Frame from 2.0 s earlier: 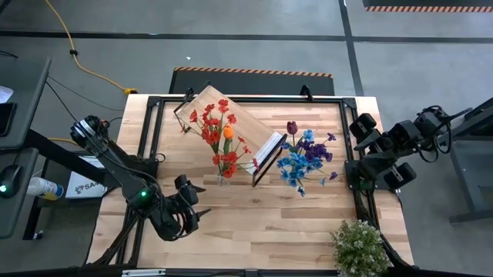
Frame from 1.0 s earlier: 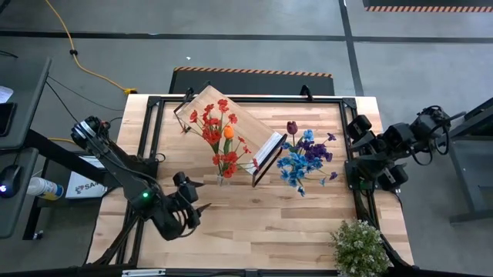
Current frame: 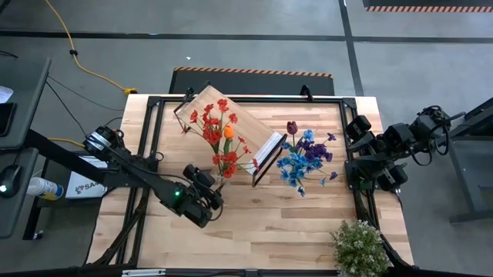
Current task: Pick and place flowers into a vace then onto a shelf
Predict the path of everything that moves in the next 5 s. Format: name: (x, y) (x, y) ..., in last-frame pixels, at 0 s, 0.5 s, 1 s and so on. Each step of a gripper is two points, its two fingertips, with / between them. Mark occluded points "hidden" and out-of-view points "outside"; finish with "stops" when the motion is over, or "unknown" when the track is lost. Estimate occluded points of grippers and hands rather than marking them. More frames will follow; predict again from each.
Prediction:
glass vase with red flowers: (220, 142) (220, 142) (220, 142) (220, 141) (221, 141) (222, 148) (194, 137) (179, 100) (181, 72) (192, 66) (197, 73)
robot's left gripper: (212, 169)/(225, 183) (213, 170)/(226, 184) (217, 166)/(230, 179) (218, 161)/(231, 174) (223, 166)/(231, 172) (223, 175)/(230, 183) (212, 167)/(219, 175) (204, 129)/(213, 135) (200, 86)/(210, 88) (209, 85)/(219, 88) (205, 92)/(216, 95)

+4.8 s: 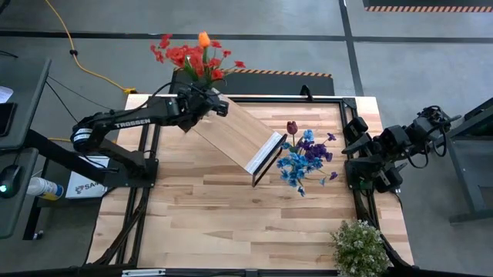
glass vase with red flowers: (198, 71) (197, 75) (196, 79) (197, 79) stops
robot's left gripper: (206, 90)/(216, 93) (205, 99)/(216, 101) (204, 103)/(218, 106) (204, 104)/(218, 108) (203, 104)/(218, 108) (199, 105)/(218, 111) (199, 119)/(216, 130) (210, 160)/(216, 179) (207, 178)/(210, 199) stops
robot's right gripper: (347, 161)/(342, 152) (347, 161)/(342, 152) (347, 161)/(342, 152) (347, 161)/(342, 152) (347, 161)/(342, 152) (347, 161)/(342, 152) (347, 161)/(342, 153) (355, 176)/(347, 169) (342, 208)/(337, 205) (345, 209)/(344, 205) (337, 183)/(338, 178)

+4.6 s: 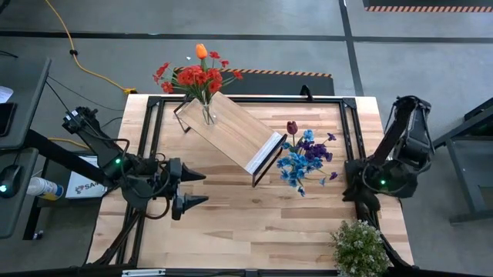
robot's right gripper: (343, 202)/(342, 198) (334, 181)/(336, 176) (336, 187)/(338, 182) (341, 199)/(344, 194) (351, 193)/(353, 187) (350, 179)/(352, 174) (342, 166)/(342, 163) (331, 158)/(332, 156) (315, 174)/(315, 172) (315, 178)/(315, 176) (313, 173)/(314, 170)

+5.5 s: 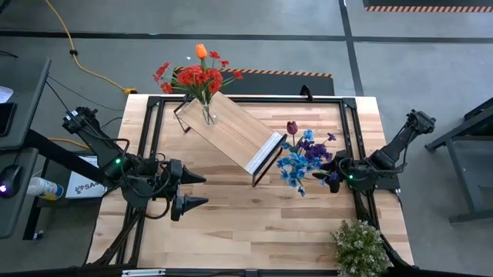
robot's right gripper: (312, 174)/(315, 167) (312, 180)/(316, 168) (310, 177)/(313, 161) (305, 182)/(307, 166) (298, 177)/(302, 162) (292, 176)/(297, 161) (289, 173)/(295, 160) (289, 174)/(293, 160) (288, 175)/(292, 162) (288, 175)/(292, 161) (289, 171)/(293, 158)

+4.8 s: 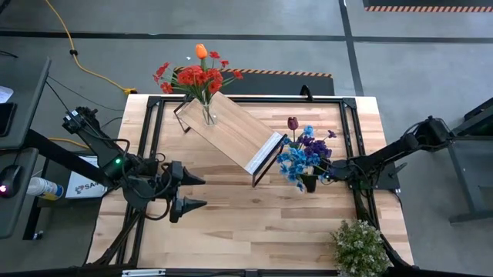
glass vase with blue and purple flowers: (303, 155) (303, 154) (304, 149) (307, 142) (311, 142) (314, 145) (313, 140) (284, 118) (254, 110) (254, 113) (254, 115)
robot's right gripper: (288, 174)/(293, 160) (289, 169)/(294, 158) (290, 166)/(294, 157) (291, 164)/(293, 159) (286, 165)/(289, 159) (284, 180)/(287, 172) (292, 166)/(296, 157) (262, 139)/(266, 131) (244, 135)/(249, 128) (244, 135)/(250, 127) (244, 140)/(248, 132)

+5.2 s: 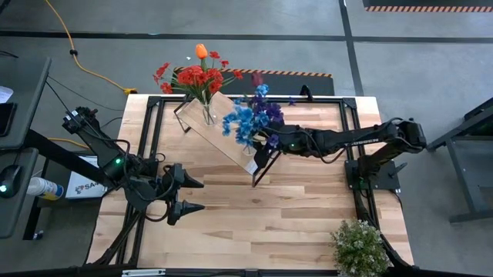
robot's right gripper: (244, 141)/(249, 133) (244, 144)/(249, 135) (243, 147)/(248, 136) (244, 145)/(251, 131) (250, 142)/(257, 128) (250, 144)/(256, 130) (251, 146)/(256, 132) (253, 145)/(259, 131) (262, 140)/(269, 127) (273, 134)/(283, 122) (291, 124)/(300, 112)

